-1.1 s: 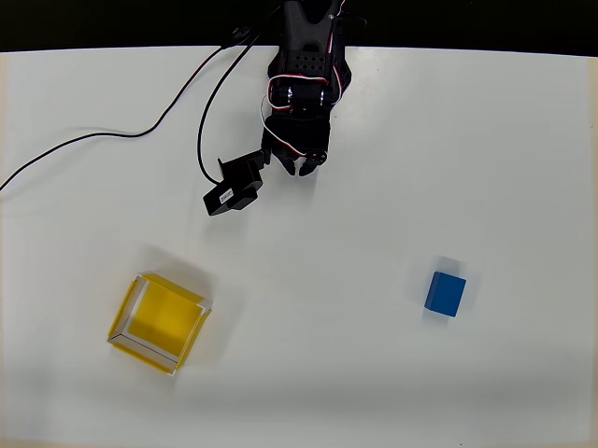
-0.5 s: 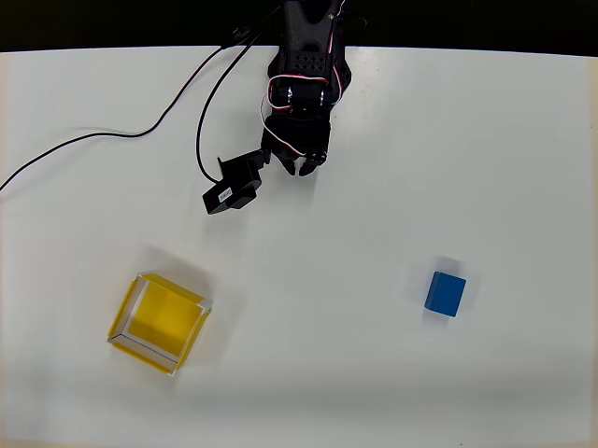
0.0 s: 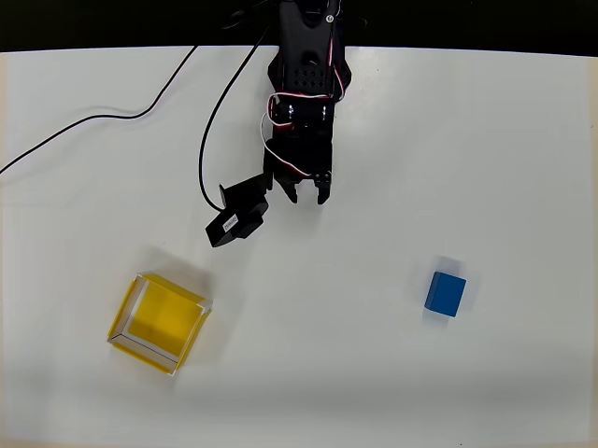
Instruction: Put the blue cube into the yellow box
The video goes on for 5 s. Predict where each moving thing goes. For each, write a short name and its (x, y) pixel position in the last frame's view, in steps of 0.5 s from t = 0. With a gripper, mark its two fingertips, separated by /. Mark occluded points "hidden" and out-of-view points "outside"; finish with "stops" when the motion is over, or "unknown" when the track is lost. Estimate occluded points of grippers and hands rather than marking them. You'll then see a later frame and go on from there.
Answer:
blue cube: (446, 294) (446, 294) (446, 294) (446, 294) (445, 294) (445, 294) (445, 294) (395, 318) (249, 358) (147, 342) (130, 340)
gripper: (297, 202)/(312, 203) (334, 274)/(362, 282) (392, 295)/(436, 312) (414, 290)/(455, 307) (423, 296)/(464, 311) (433, 292)/(467, 302) (434, 296)/(457, 300) (407, 327)/(432, 328) (242, 358)/(268, 368) (121, 335)/(143, 352) (118, 338)/(139, 354)

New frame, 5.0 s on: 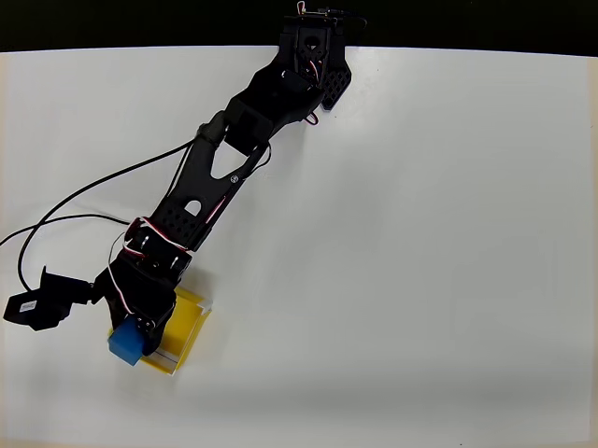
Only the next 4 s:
blue cube: (130, 340) (132, 330) (148, 335) (160, 339) (167, 340) stops
gripper: (118, 338)/(139, 354) (124, 323)/(142, 339) (123, 325)/(142, 343) (127, 322)/(150, 343) (138, 329)/(145, 333) (232, 285)/(232, 285) (292, 215)/(292, 215) (293, 179)/(293, 179) (294, 174)/(294, 174)

